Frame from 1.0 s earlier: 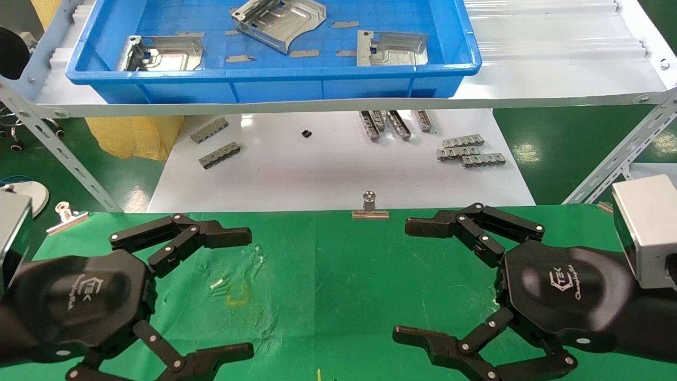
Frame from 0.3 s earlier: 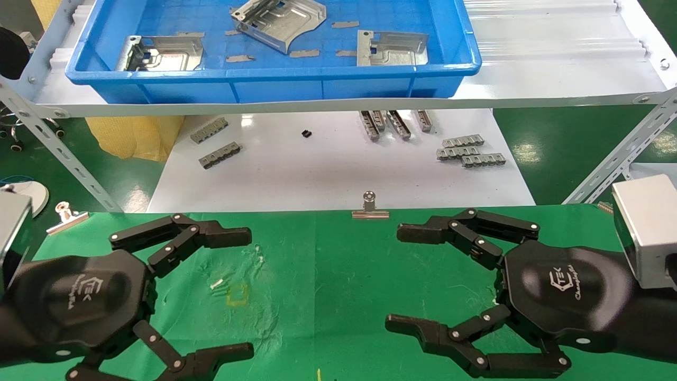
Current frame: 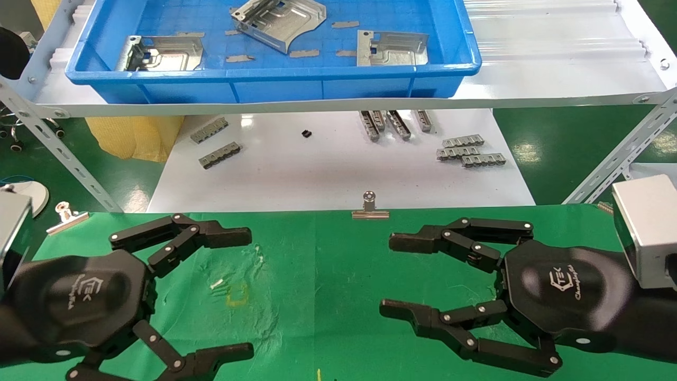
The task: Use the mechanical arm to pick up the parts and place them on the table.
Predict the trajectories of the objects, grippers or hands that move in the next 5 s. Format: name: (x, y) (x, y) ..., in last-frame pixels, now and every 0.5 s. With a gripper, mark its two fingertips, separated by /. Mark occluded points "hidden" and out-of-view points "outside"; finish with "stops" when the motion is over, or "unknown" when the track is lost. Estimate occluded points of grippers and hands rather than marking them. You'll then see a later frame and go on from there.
silver sheet-metal bracket: (279, 20) (279, 20) (279, 20) (279, 20) (279, 20) (279, 20) (283, 12) (283, 42) (264, 146) (246, 250) (237, 293)
robot's left gripper: (254, 329)/(250, 237) (256, 299)/(249, 211) (277, 48)/outside outside outside (274, 8)/outside (269, 1)/outside outside outside (251, 172)/(250, 163) (240, 267)/(241, 259)
robot's right gripper: (427, 303)/(429, 245) (421, 284)/(422, 260) (420, 274)/(420, 269) (420, 273)/(420, 269) (420, 273)/(420, 269) (420, 273)/(420, 269) (420, 279)/(421, 264) (425, 297)/(426, 249) (433, 314)/(435, 239) (437, 319)/(438, 236) (437, 319)/(438, 236)

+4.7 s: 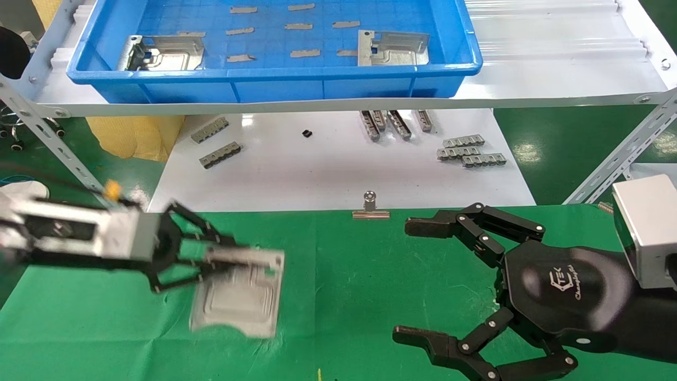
robot's left gripper: (246, 232)/(247, 223) (237, 269)/(238, 261) (238, 264)/(238, 252) (234, 267)/(230, 238) (241, 269)/(233, 224) (250, 264)/(239, 211) (254, 267)/(243, 207) (254, 299)/(246, 221) (254, 340)/(251, 243) (254, 333)/(250, 240) (254, 331)/(250, 238)

